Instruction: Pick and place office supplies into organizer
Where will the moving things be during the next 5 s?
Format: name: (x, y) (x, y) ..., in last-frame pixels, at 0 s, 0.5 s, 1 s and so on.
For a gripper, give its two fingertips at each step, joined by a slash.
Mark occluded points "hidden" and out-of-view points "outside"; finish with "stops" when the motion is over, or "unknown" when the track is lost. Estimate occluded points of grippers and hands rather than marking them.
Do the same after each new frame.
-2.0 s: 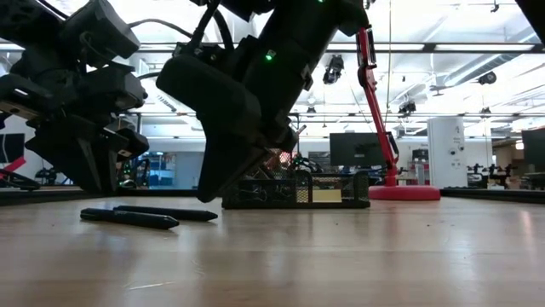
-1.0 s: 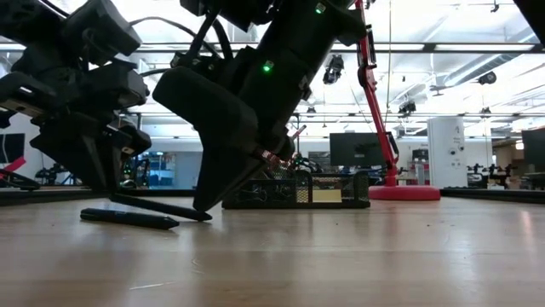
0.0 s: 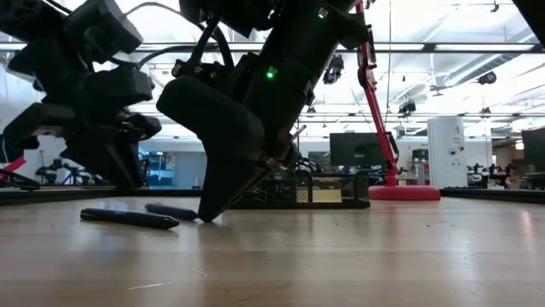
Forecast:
robot's left gripper: (140, 183)/(133, 185) (136, 194)/(128, 196) (136, 200)/(128, 203) (146, 186)/(138, 189) (148, 186)/(141, 188) (158, 178)/(152, 181) (163, 189)/(155, 193) (162, 200)/(153, 205) (149, 199)/(139, 202) (146, 198)/(137, 200) (152, 196)/(143, 199)
robot's right gripper: (206, 218)/(206, 218) (200, 198)/(200, 197) (187, 208)/(188, 208) (192, 211)/(193, 211) (198, 216)/(199, 215) (208, 209)/(209, 209) (188, 194)/(188, 194) (188, 195)/(189, 195) (189, 194)/(190, 194) (196, 189)/(197, 189) (208, 198)/(209, 198)

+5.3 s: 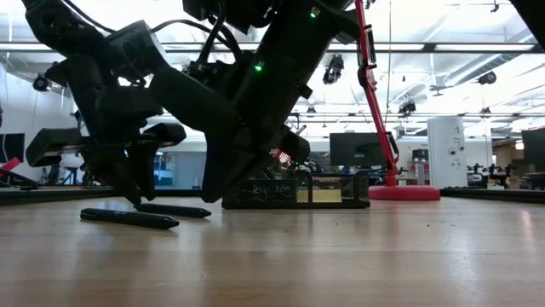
black pen: (172, 211) (172, 211) (171, 210) (170, 209) (170, 208) (170, 208) (170, 209) (184, 180) (208, 130) (233, 113) (247, 139)
robot's left gripper: (151, 197)/(142, 200) (151, 197)/(142, 200) (152, 197)/(142, 200) (151, 197)/(142, 200) (152, 197)/(142, 200) (149, 201)/(140, 205) (147, 206)/(140, 208) (155, 193)/(154, 194) (182, 131)/(181, 132) (217, 85)/(216, 86) (227, 110)/(225, 111)
robot's right gripper: (207, 199)/(208, 199) (206, 202)/(207, 202) (206, 208)/(206, 208) (198, 200)/(199, 199) (198, 212)/(199, 212) (199, 215)/(200, 215) (199, 213)/(199, 213) (204, 197)/(204, 197) (284, 84)/(284, 84) (300, 52)/(300, 52) (325, 45)/(326, 45)

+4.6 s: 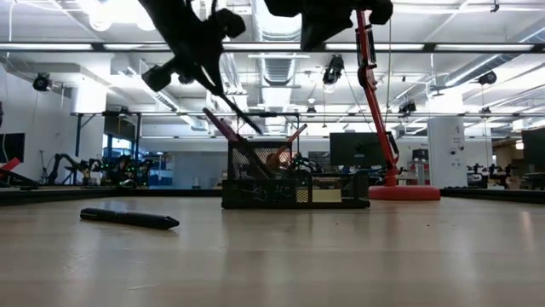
black pen: (238, 112) (250, 146) (288, 157) stops
black pen: (129, 218) (129, 218) (129, 218) (129, 218) (129, 218) (129, 218) (129, 218) (129, 218) (129, 218) (141, 218) (148, 217)
robot's left gripper: (218, 89)/(217, 90) (231, 115)/(229, 116) (246, 122)/(242, 125) (234, 82)/(228, 90) (146, 95)/(140, 91) (88, 148)/(79, 145) (72, 184)/(65, 182) (81, 190)/(73, 189) (82, 193)/(74, 192) (85, 193)/(77, 191) (88, 192)/(81, 191)
robot's right gripper: (303, 49)/(303, 49) (326, 46)/(327, 46) (327, 49)/(328, 49) (330, 57)/(330, 57) (252, 103)/(253, 104) (204, 135)/(205, 136) (157, 177)/(158, 178) (169, 198)/(169, 198) (163, 196)/(164, 196) (171, 217)/(172, 217) (173, 207)/(173, 207)

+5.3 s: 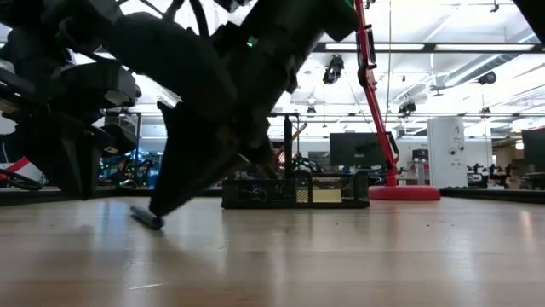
black pen: (147, 217) (145, 217) (147, 217) (154, 216) (166, 212) (172, 211) stops
robot's left gripper: (88, 196)/(80, 195) (88, 205)/(80, 204) (90, 203)/(82, 203) (92, 202)/(84, 201) (92, 203)/(84, 202) (93, 203)/(85, 202) (104, 198)/(97, 197) (117, 180)/(111, 180) (122, 181)/(116, 180) stops
robot's right gripper: (157, 204)/(157, 204) (154, 206)/(155, 206) (140, 209)/(140, 209) (142, 226)/(143, 226) (188, 203)/(188, 203) (229, 176)/(229, 176) (224, 197)/(225, 197) (223, 205)/(223, 204) (237, 199)/(237, 198) (226, 204)/(227, 204) (228, 198)/(228, 198)

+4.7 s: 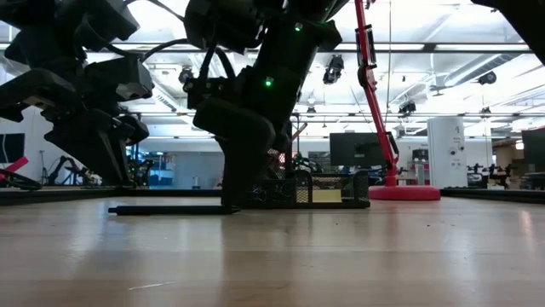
robot's right gripper: (227, 204)/(227, 204) (235, 203)/(235, 203) (230, 203)/(230, 203) (229, 214)/(229, 214) (222, 181)/(222, 180) (229, 204)/(229, 204) (227, 198)/(227, 198) (249, 192)/(249, 192) (248, 204)/(248, 204) (247, 203)/(247, 203) (249, 208)/(248, 207)

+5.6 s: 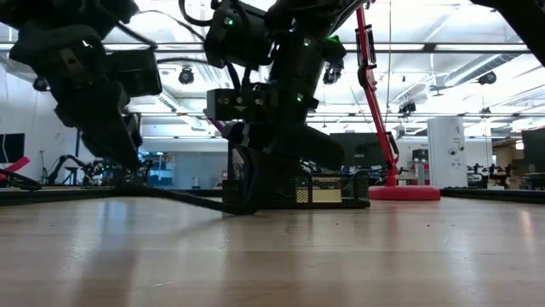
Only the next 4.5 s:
black pen: (181, 198) (165, 216) (163, 215) (163, 215) (163, 216) (158, 200) (151, 215) stops
robot's left gripper: (137, 164)/(135, 159) (140, 157)/(139, 152) (121, 160)/(117, 152) (95, 161)/(90, 150) (98, 164)/(94, 153) (99, 165)/(95, 155) (101, 163)/(98, 153) (95, 212)/(91, 205) (100, 211)/(99, 206) (84, 211)/(82, 207)
robot's right gripper: (249, 214)/(249, 214) (246, 215)/(246, 214) (247, 204)/(247, 203) (243, 208)/(243, 207) (237, 200)/(237, 199) (237, 211)/(237, 211) (233, 210)/(233, 210) (235, 212)/(234, 212) (235, 214)/(234, 214) (246, 212)/(246, 212)

